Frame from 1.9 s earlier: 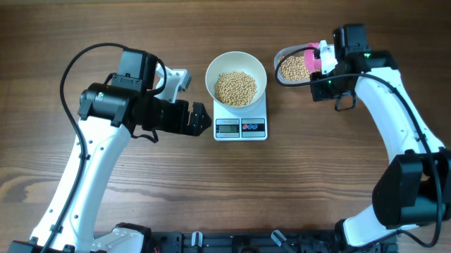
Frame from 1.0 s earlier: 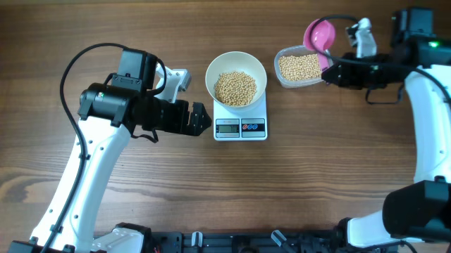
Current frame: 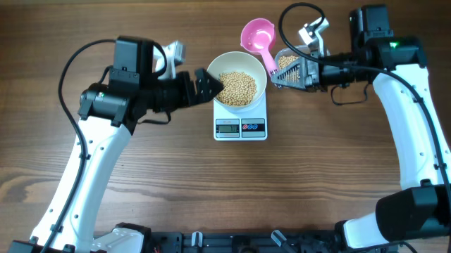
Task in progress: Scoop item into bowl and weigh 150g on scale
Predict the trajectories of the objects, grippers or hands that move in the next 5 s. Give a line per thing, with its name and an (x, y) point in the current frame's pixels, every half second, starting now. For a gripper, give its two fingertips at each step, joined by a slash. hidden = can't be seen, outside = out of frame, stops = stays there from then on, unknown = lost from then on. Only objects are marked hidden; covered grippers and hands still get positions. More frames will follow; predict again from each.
pink scoop: (261, 41) (250, 29) (227, 29) (224, 32) (221, 32) (218, 31) (215, 26) (204, 18) (196, 10) stops
robot's left gripper: (198, 92)/(225, 83) (221, 72)/(235, 61) (234, 65)/(242, 56) (234, 61)/(241, 54) (235, 52)/(239, 48) (235, 51)/(237, 48) (236, 48)/(236, 48) (224, 32)/(224, 31) (213, 17)/(213, 17) (216, 17)/(216, 17) (218, 17)/(218, 17)
robot's right gripper: (272, 78)/(272, 78) (263, 65)/(263, 65) (243, 67)/(243, 67) (242, 69)/(242, 69) (242, 69)/(242, 69) (237, 71)/(237, 71) (236, 67)/(236, 71) (230, 37)/(233, 47) (233, 28)/(235, 36) (234, 27)/(236, 34) (234, 24)/(235, 31)

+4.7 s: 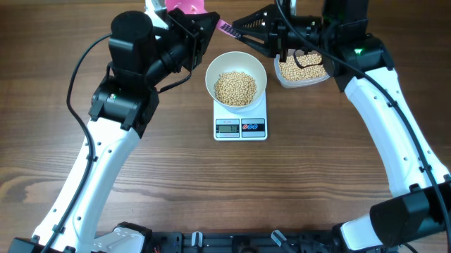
pink scoop: (195, 8) (196, 7) (197, 6) (197, 6) (197, 6) (223, 12) (267, 23) (311, 35) (321, 50) (314, 58) (313, 60)
robot's left gripper: (217, 17)/(217, 17) (218, 16)/(218, 16) (219, 16)/(219, 16) (219, 15)/(219, 15) (219, 14)/(219, 14) (220, 32)/(225, 5) (213, 47)/(226, 22) (192, 81)/(217, 66) (170, 83)/(202, 67) stops
robot's right gripper: (234, 26)/(235, 33) (234, 24)/(235, 32) (233, 25)/(234, 32) (232, 27)/(233, 33) (232, 29)/(233, 29) (234, 25)/(234, 25) (289, 15)/(289, 15) (329, 52)/(329, 52) (333, 64)/(333, 64) (326, 68)/(326, 68) (325, 70)/(326, 70)

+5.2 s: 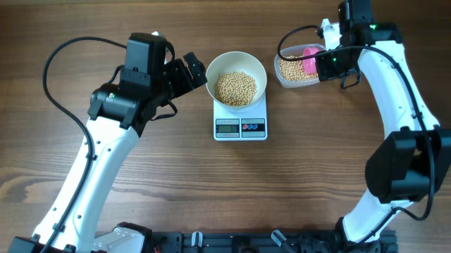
pink scoop: (312, 61) (305, 63) (303, 64) (306, 63) (307, 59) (306, 56) (298, 47) (281, 47) (259, 54) (252, 58) (253, 61)
robot's left gripper: (170, 83)/(202, 67) (170, 83)/(202, 67) (170, 83)/(202, 67) (170, 83)/(202, 67) (170, 83)/(202, 67) (170, 83)/(202, 67) (164, 82)/(197, 65) (161, 81)/(194, 65) (160, 81)/(194, 64) (159, 77)/(197, 82) (176, 92)/(204, 118)
robot's right gripper: (324, 72)/(324, 72) (310, 75)/(310, 75) (310, 73)/(310, 73) (318, 71)/(318, 71) (327, 68)/(328, 68) (331, 67)/(331, 67) (326, 64)/(326, 65) (314, 54)/(314, 54) (291, 63)/(291, 63) (283, 70)/(284, 70) (275, 71)/(275, 71)

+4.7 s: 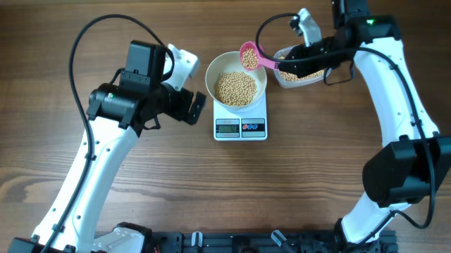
pink scoop: (254, 58) (252, 63) (251, 64) (250, 65) (249, 65) (248, 64) (246, 64) (241, 61) (264, 38) (317, 13) (313, 44)
robot's left gripper: (171, 85)/(204, 103) (177, 96)/(203, 124) stops
robot's right gripper: (280, 67)/(281, 67) (274, 70)/(274, 70) (277, 68)/(277, 67) (273, 68)/(273, 68) (266, 75)/(266, 75) (269, 71)/(269, 71) (261, 74)/(261, 74) (259, 71)/(259, 70) (283, 51)/(284, 51) (329, 35)/(330, 35) (325, 60)/(325, 60)

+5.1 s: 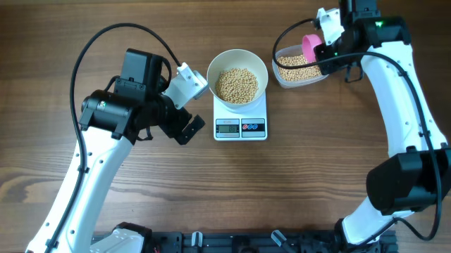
pink scoop: (312, 50) (310, 60) (301, 64) (293, 68) (298, 65) (305, 60) (299, 49) (276, 57) (254, 64) (249, 55) (257, 55)
robot's right gripper: (326, 61)/(326, 60) (323, 73)/(323, 73) (308, 83)/(309, 83) (299, 83)/(299, 83) (309, 79)/(309, 79) (325, 75)/(325, 75) (322, 69)/(322, 69) (296, 69)/(296, 69) (273, 83)/(273, 83) (268, 75)/(268, 75) (273, 75)/(273, 74)

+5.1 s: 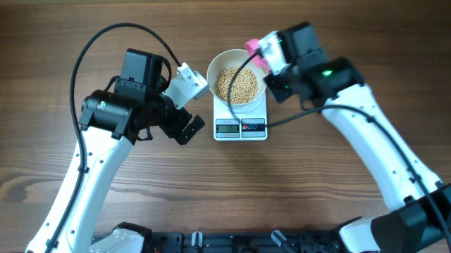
pink scoop: (259, 56) (292, 44) (304, 44) (298, 55) (305, 55) (301, 60) (290, 68) (288, 71) (298, 65) (300, 54) (295, 43)
robot's right gripper: (278, 76)/(278, 75) (329, 61)/(329, 61) (323, 67)/(323, 67) (312, 67)/(313, 66) (320, 72)/(321, 72) (318, 77)/(318, 77) (300, 87)/(300, 87) (292, 87)/(292, 87) (311, 80)/(311, 80) (320, 69)/(320, 69) (317, 62)/(317, 63)

